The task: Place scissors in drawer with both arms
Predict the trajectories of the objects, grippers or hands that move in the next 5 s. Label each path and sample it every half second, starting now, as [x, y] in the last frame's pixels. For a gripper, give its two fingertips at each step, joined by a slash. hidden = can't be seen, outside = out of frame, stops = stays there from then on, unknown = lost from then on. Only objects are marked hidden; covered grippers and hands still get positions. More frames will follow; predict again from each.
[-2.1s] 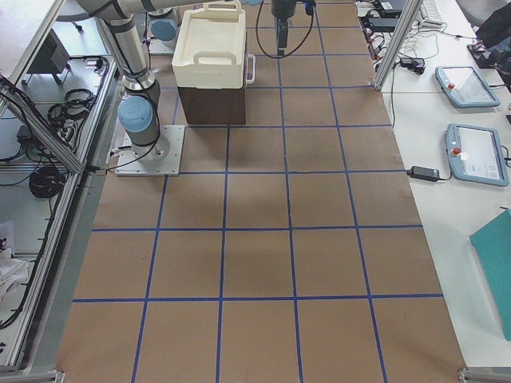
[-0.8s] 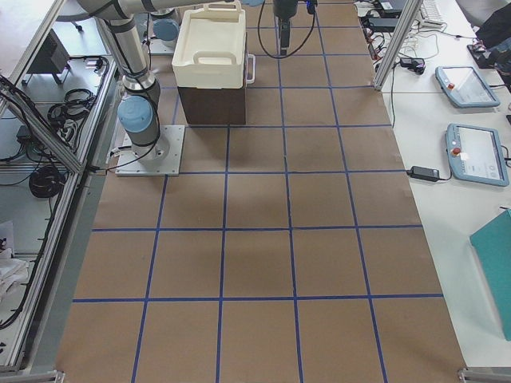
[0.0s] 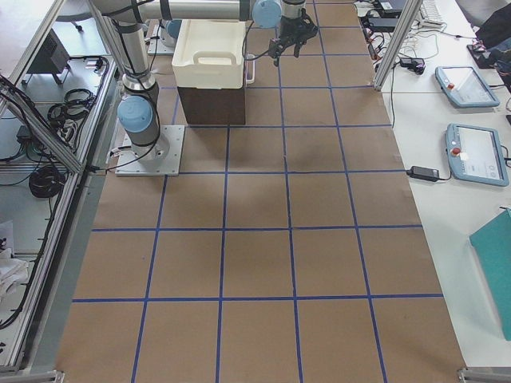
robot's left gripper: outside outside [302, 6]/[287, 7] [300, 13]/[285, 13] [299, 16]/[284, 16] [297, 17]/[285, 17] [296, 15]/[289, 15] [295, 14]/[290, 14] [299, 6]/[293, 7] stops
robot's right gripper: [295, 58]/[277, 66] [289, 61]/[269, 62] [283, 66]/[264, 64] [279, 70]/[261, 66] [274, 72]/[256, 66] [271, 73]/[253, 67] [269, 74]/[251, 67] [269, 76]/[251, 69] stops

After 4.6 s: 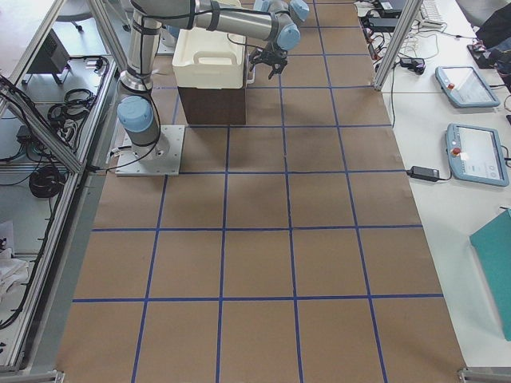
wooden drawer with white handle: [228, 73] [231, 73] [234, 73] [238, 73] [242, 74] [248, 74] [253, 74] [258, 74] [262, 74] stops
robot's left gripper: [301, 2]/[295, 3] [301, 3]/[296, 4] [302, 1]/[296, 2] outside outside outside stops
robot's right gripper: [268, 79]/[251, 72] [267, 79]/[250, 72] [275, 76]/[257, 72] [282, 73]/[264, 70] [289, 72]/[271, 70] [293, 73]/[275, 72] [298, 74]/[279, 73] [302, 75]/[284, 74] [305, 76]/[287, 75] [308, 75]/[290, 75] [309, 76]/[292, 76]

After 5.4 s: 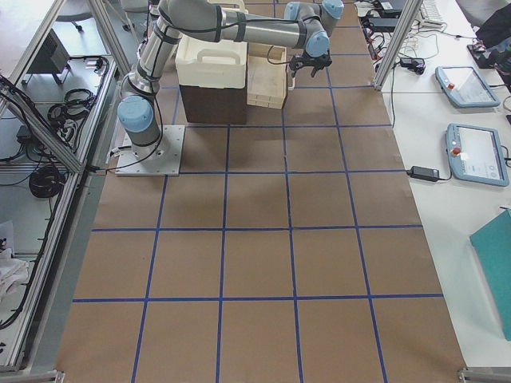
orange-handled scissors: hidden hidden hidden hidden hidden hidden [272, 50] [268, 59] [265, 66] [265, 68] [264, 70]
robot's left gripper: outside outside outside outside [278, 14]/[271, 15] [278, 33]/[271, 35] [274, 53]/[267, 54] [271, 60]/[264, 61] [269, 66]/[262, 66] [269, 67]/[262, 68] [268, 70]/[261, 71]
robot's right gripper: [311, 77]/[293, 77] [311, 76]/[294, 77] [312, 65]/[295, 69] [312, 66]/[299, 76] [307, 67]/[299, 80] [303, 56]/[301, 70] [304, 47]/[302, 64] [305, 54]/[304, 72] stops

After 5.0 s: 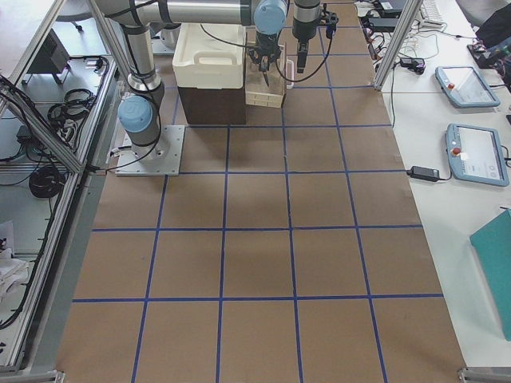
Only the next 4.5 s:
robot's left gripper: [268, 70]/[261, 71] [271, 74]/[264, 75] [274, 74]/[260, 76] [282, 66]/[261, 68] [291, 42]/[271, 47] [287, 10]/[267, 14] outside outside outside outside
robot's right gripper: [302, 55]/[300, 73] [300, 55]/[298, 72] [298, 55]/[296, 72] [298, 59]/[296, 75] [296, 59]/[294, 75] [293, 56]/[293, 72] [292, 54]/[291, 69] [291, 53]/[290, 68] [290, 52]/[290, 68] [287, 51]/[286, 66]

